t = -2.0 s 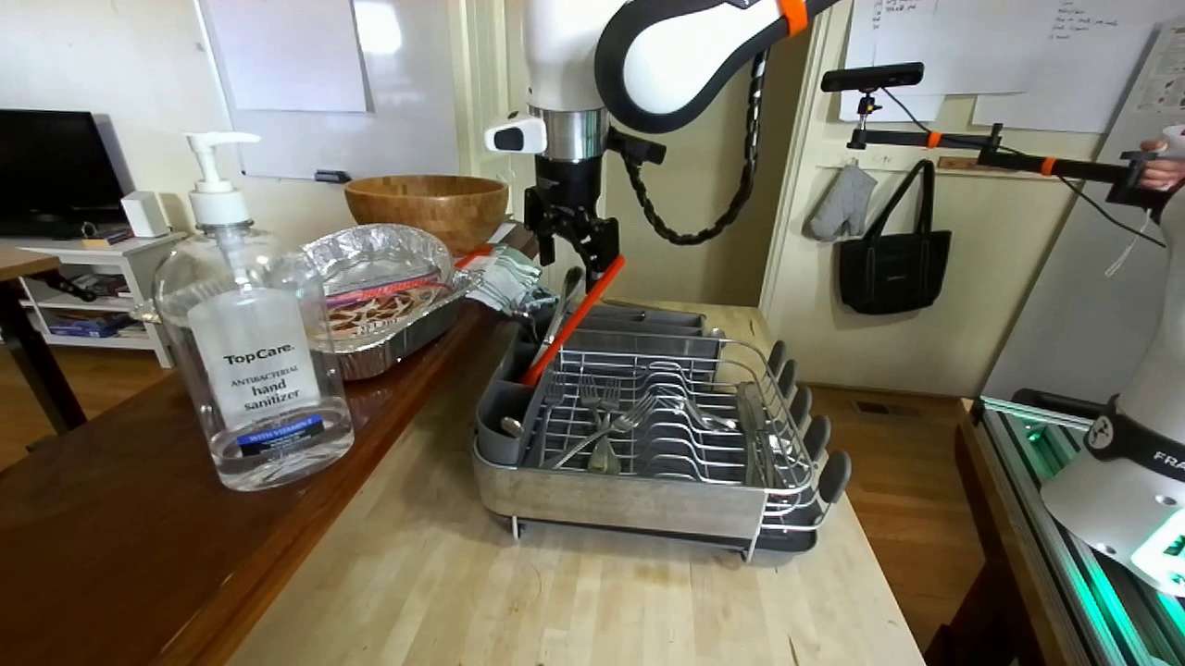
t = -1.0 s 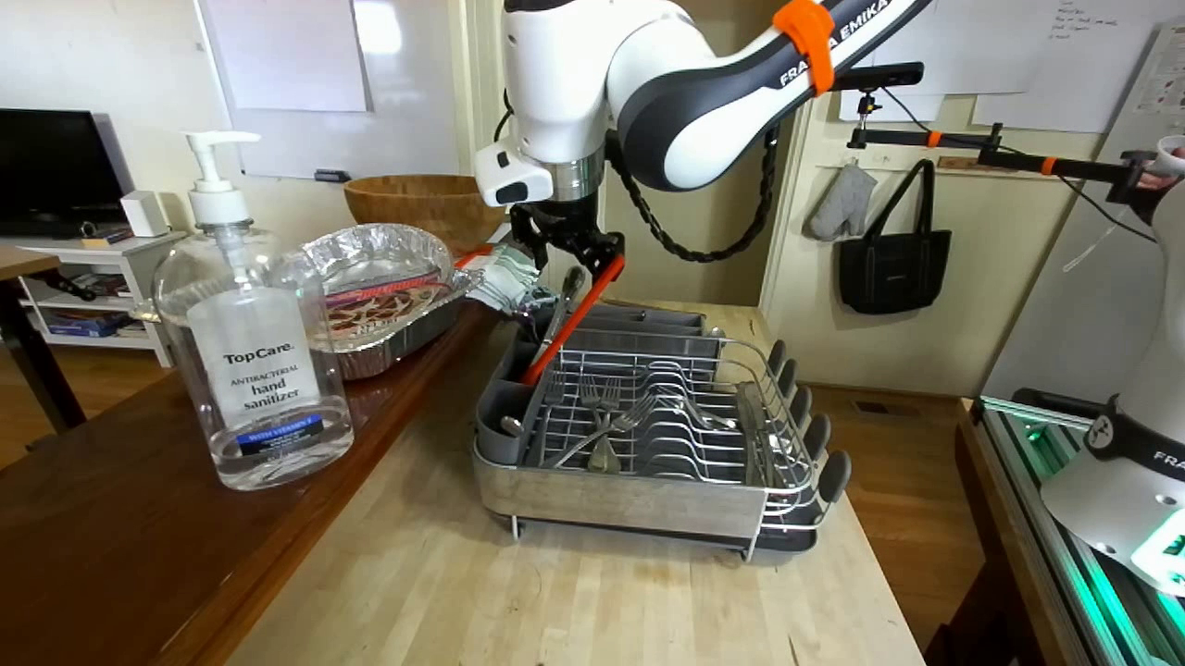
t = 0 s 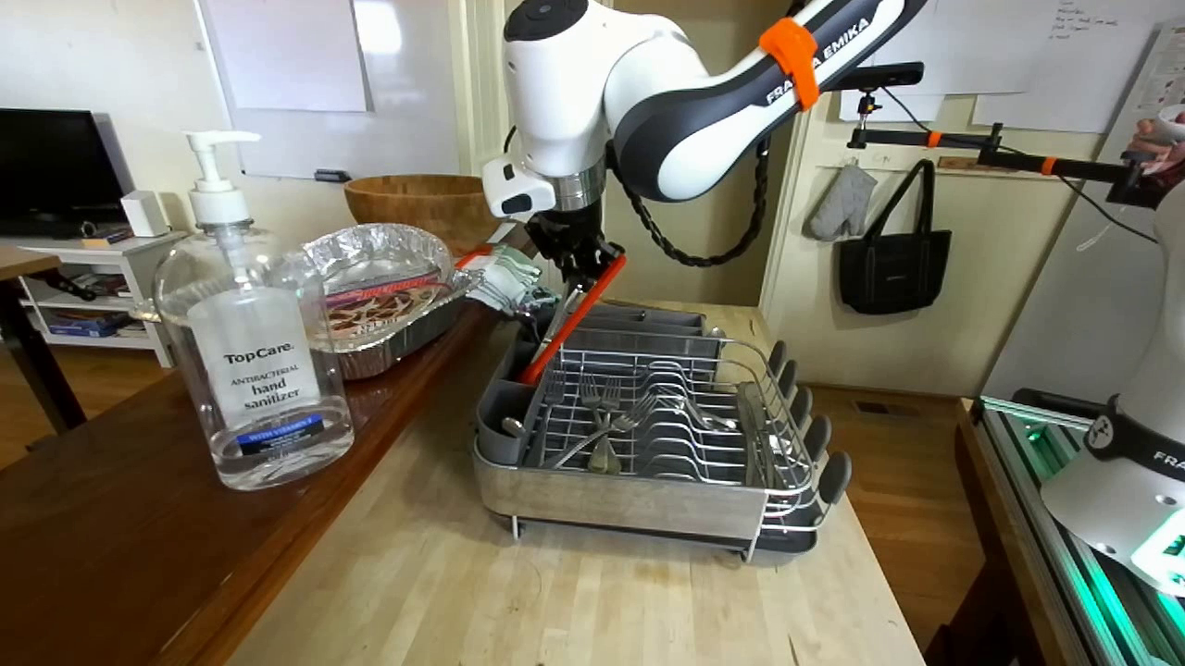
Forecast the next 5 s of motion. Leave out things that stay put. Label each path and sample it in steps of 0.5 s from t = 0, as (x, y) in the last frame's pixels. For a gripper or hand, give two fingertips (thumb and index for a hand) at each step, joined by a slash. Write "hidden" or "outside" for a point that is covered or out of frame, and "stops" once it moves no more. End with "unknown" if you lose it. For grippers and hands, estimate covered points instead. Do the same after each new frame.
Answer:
metal tongs: (550, 337) (557, 316) (557, 278) (553, 240) (560, 201) (601, 188) (626, 206) (630, 231) (621, 252) (620, 257) (614, 262)
operator's hand: (1161, 117)/(1135, 126) (1154, 71)/(1128, 78) (1137, 51)/(1110, 58) (1127, 28)/(1101, 37) (1119, 18)/(1093, 26) (1122, 34)/(1094, 46) (1137, 61)/(1110, 79) (1155, 89)/(1130, 109) (1154, 115)/(1128, 128) (1158, 127)/(1131, 136) (1167, 150)/(1141, 161)
gripper: (569, 277)/(586, 285) (581, 245)/(597, 253) (583, 206)/(598, 213) (589, 168)/(602, 173) (594, 126)/(605, 131) (645, 114)/(654, 118) (669, 134)/(675, 139) (660, 169)/(663, 177) (661, 203)/(660, 211) (662, 208)/(661, 216) (658, 215)/(656, 222)

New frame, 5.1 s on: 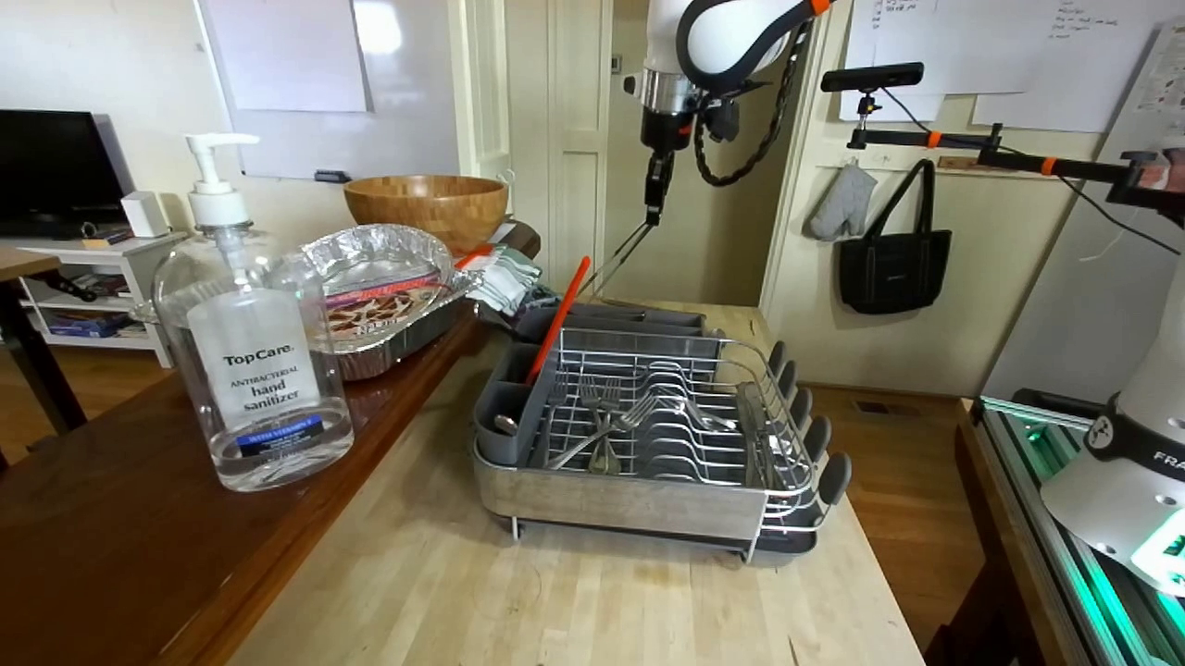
operator's hand: (1168, 154)/(1142, 165) (1145, 151)/(1116, 160) (1158, 144)/(1132, 153) (1176, 139)/(1158, 151) (1182, 147)/(1172, 160) (1168, 133)/(1148, 143) (1173, 123)/(1152, 131) (1183, 126)/(1168, 133) outside outside outside
gripper: (655, 216)/(653, 223) (647, 224)/(644, 230) (645, 225)/(643, 231) (660, 232)/(656, 238) (665, 226)/(661, 233) (655, 227)/(654, 234) (658, 230)/(657, 238) (659, 231)/(658, 238) (655, 232)/(656, 240) (654, 229)/(658, 237) (650, 253)/(655, 262)

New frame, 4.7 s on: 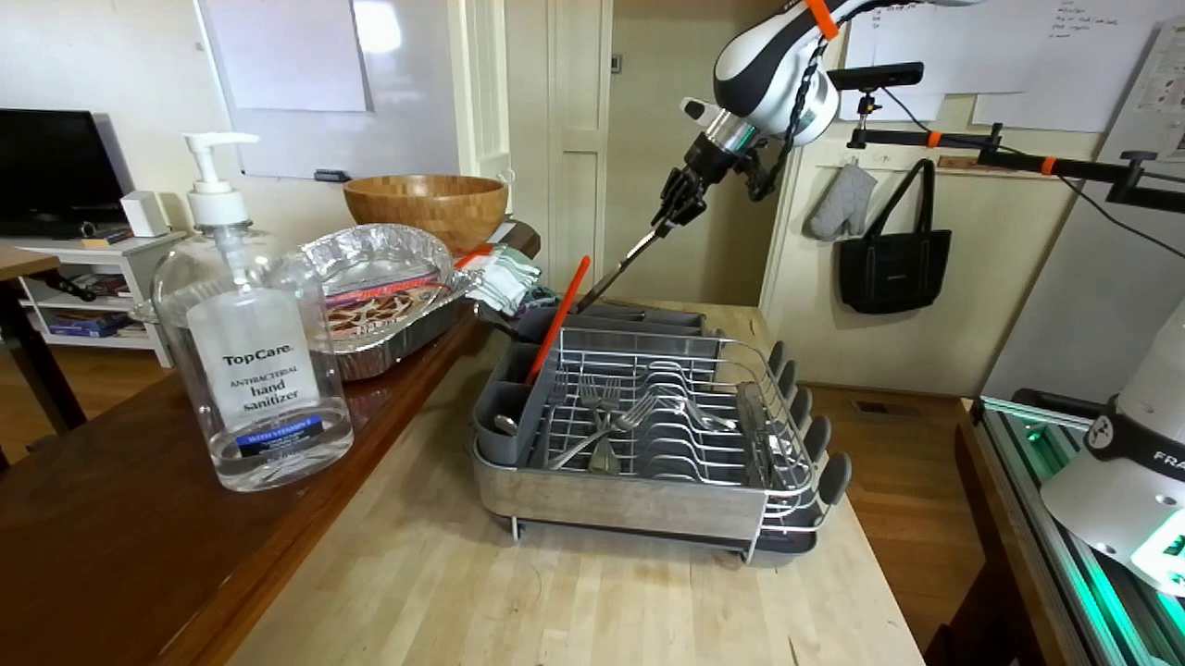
metal tongs: (617, 272) (621, 286) (622, 290) (622, 290) (611, 276) (630, 290) (640, 306) (657, 324) (659, 330) (649, 333) (650, 337)
gripper: (656, 229)/(659, 236) (650, 254)/(654, 263) (652, 255)/(656, 264) (652, 255)/(656, 264) (655, 237)/(657, 245) (678, 260)/(681, 268) (680, 282)/(683, 290) (704, 315)/(708, 323) (714, 327)/(717, 335) (695, 325)/(698, 333) (696, 317)/(701, 333)

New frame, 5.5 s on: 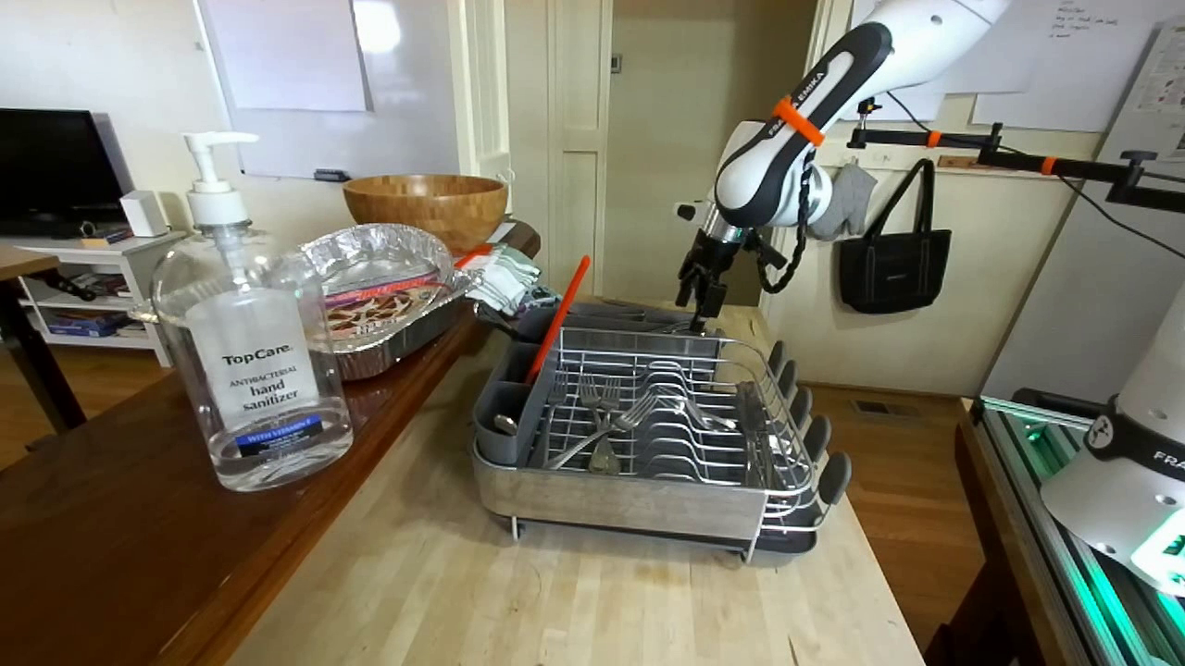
gripper: (680, 308)/(695, 332) (677, 315)/(701, 335) (659, 307)/(685, 327) (646, 320)/(673, 338) (641, 335)/(658, 347) (638, 340)/(644, 344) (636, 335)/(640, 339) (650, 307)/(652, 310) (661, 317)/(662, 320) (648, 327)/(648, 330) (635, 305)/(637, 320)

